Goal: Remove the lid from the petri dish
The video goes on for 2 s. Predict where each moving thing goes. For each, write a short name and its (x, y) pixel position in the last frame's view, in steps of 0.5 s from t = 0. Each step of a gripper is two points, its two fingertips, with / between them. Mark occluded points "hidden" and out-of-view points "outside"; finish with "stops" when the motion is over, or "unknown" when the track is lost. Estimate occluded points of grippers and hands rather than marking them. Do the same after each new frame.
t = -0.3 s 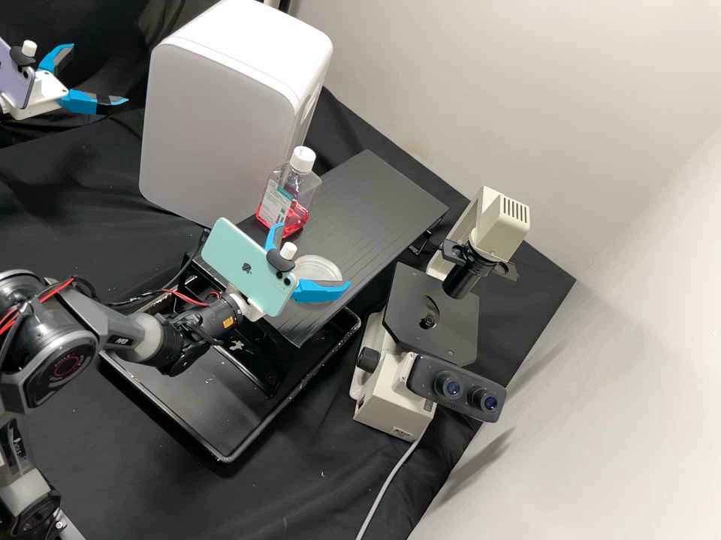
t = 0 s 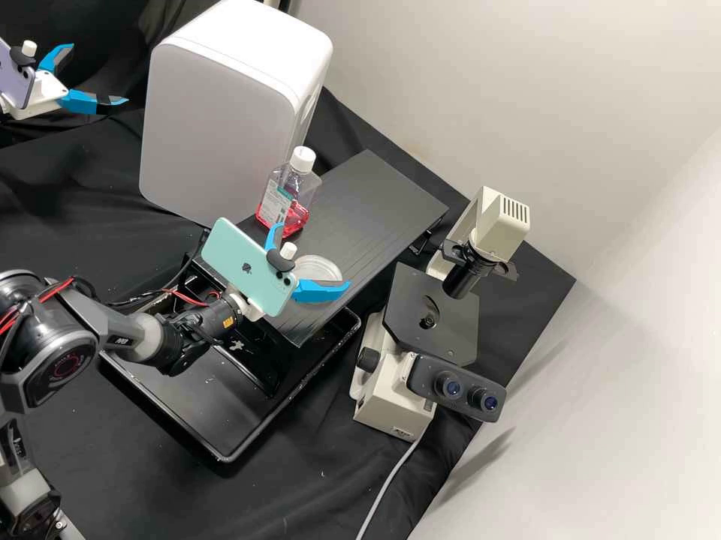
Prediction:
left gripper: (74, 45)/(127, 100) (91, 73)/(141, 127) (101, 116)/(134, 173) (114, 160)/(131, 224) (125, 197)/(128, 267)

